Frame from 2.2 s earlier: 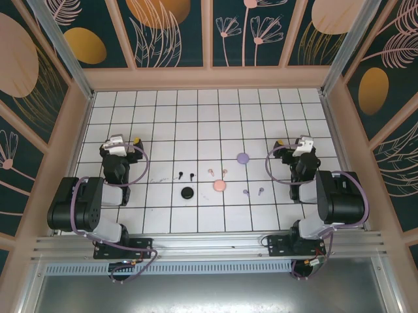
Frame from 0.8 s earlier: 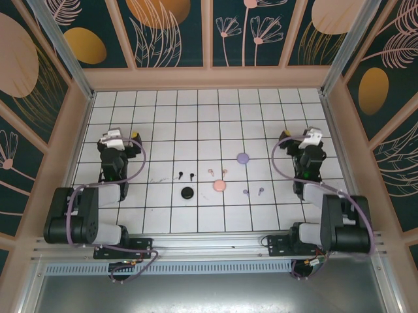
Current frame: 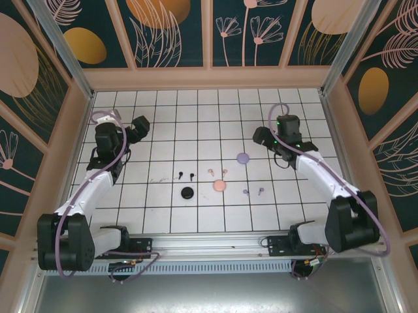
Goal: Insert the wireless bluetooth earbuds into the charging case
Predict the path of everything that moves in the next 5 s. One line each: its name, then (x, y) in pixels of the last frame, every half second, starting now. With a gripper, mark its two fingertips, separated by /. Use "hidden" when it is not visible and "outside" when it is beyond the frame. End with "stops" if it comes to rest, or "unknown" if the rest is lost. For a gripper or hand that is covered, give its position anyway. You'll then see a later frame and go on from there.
purple charging case: (243, 158) (243, 158) (243, 158) (243, 158) (243, 158) (242, 147) (240, 127) (239, 125) stops
robot's left gripper: (126, 128)/(143, 119) (159, 128)/(177, 121) (164, 127)/(182, 121) (165, 127)/(183, 121) (165, 127)/(183, 121) (175, 125)/(190, 118) (205, 132)/(218, 131) (222, 129)/(232, 129) (230, 126)/(237, 126) (233, 124)/(239, 125) (234, 124)/(240, 124)
robot's right gripper: (259, 135)/(275, 142) (237, 148)/(253, 149) (238, 154)/(253, 154) (237, 157)/(250, 157) (238, 159)/(248, 158) (236, 149)/(246, 150) (236, 122)/(241, 130) (238, 117)/(242, 126) (235, 118)/(239, 127) stops

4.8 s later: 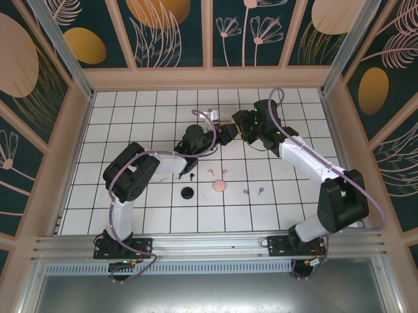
robot's left gripper: (234, 124)/(239, 124) (237, 123)/(239, 124) (237, 124)/(239, 124) (232, 124)/(234, 124) (234, 128)/(234, 129) stops
robot's right gripper: (234, 119)/(238, 128) (235, 118)/(238, 127) (241, 111)/(247, 126) (257, 117)/(266, 127) (251, 123)/(260, 128) (239, 126)/(247, 130) (238, 124)/(245, 128) (240, 123)/(247, 127) (241, 123)/(249, 128) (244, 125)/(252, 129) (237, 126)/(245, 129)

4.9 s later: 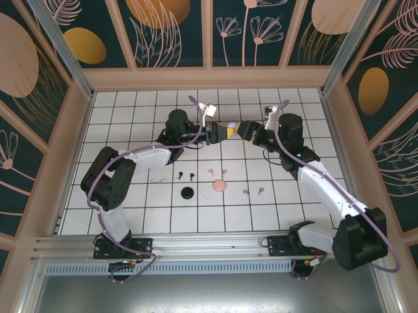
robot's right gripper: (237, 126)/(246, 129) (244, 126)/(251, 131) (247, 123)/(256, 129) (237, 115)/(244, 127) (235, 117)/(239, 125) (236, 117)/(239, 124) (238, 117)/(240, 122) (239, 113)/(244, 123) (248, 120)/(256, 127) (244, 127)/(253, 131) (250, 132)/(257, 136)

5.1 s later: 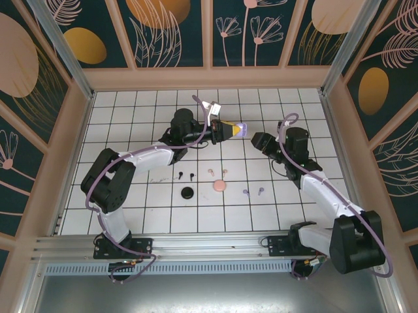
purple charging case: (240, 130) (240, 130) (240, 130) (240, 130) (240, 129) (241, 127) (246, 127) (241, 129) (235, 131) (230, 133) (229, 135)
robot's left gripper: (236, 127)/(238, 128) (237, 127)/(238, 128) (237, 127)/(238, 128) (237, 127)/(238, 128) (237, 126)/(238, 127) (236, 124)/(238, 126) (220, 107)/(230, 113) (224, 116)/(230, 125) (224, 126)/(228, 135) (225, 129)/(229, 137) (226, 132)/(228, 137)
robot's right gripper: (253, 136)/(260, 141) (250, 136)/(256, 138) (247, 136)/(251, 137) (245, 133)/(249, 134) (243, 131)/(246, 132) (244, 129)/(244, 129) (249, 129)/(250, 129) (245, 128)/(245, 128) (239, 135)/(239, 135) (235, 132)/(236, 132) (233, 133)/(234, 133)

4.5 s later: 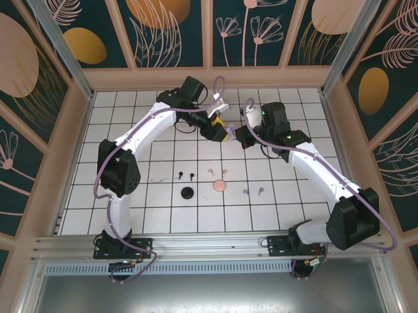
purple charging case: (230, 132) (229, 135) (228, 138) (220, 129) (209, 119) (206, 116) (208, 118) (209, 118) (209, 118) (210, 118) (213, 120)
robot's left gripper: (225, 129)/(229, 137) (226, 132)/(228, 137) (227, 136)/(228, 138) (219, 128)/(220, 130) (206, 124)/(208, 126) (206, 119)/(208, 122) (208, 120)/(210, 123) (208, 120)/(210, 124) (209, 121)/(211, 124) (210, 120)/(212, 124) (212, 122)/(214, 126)
robot's right gripper: (235, 132)/(236, 132) (233, 133)/(234, 133) (233, 134)/(238, 132) (242, 138)/(253, 137) (236, 183)/(248, 183) (240, 193)/(250, 192) (242, 193)/(250, 192) (242, 192)/(249, 191) (242, 192)/(248, 191) (243, 191)/(247, 190) (240, 147)/(244, 147)

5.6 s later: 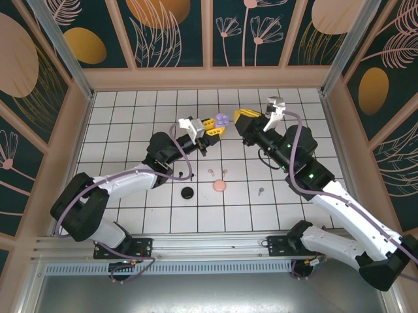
robot's right gripper: (237, 112)/(240, 111) (232, 114)/(235, 112) (224, 115)/(227, 114) (223, 115)/(225, 114) (226, 110)/(228, 109) (224, 110)/(226, 110) (226, 111)/(228, 110) (228, 111)/(229, 110) (227, 112)/(228, 111) (224, 114)/(226, 113) (221, 116)/(223, 116)

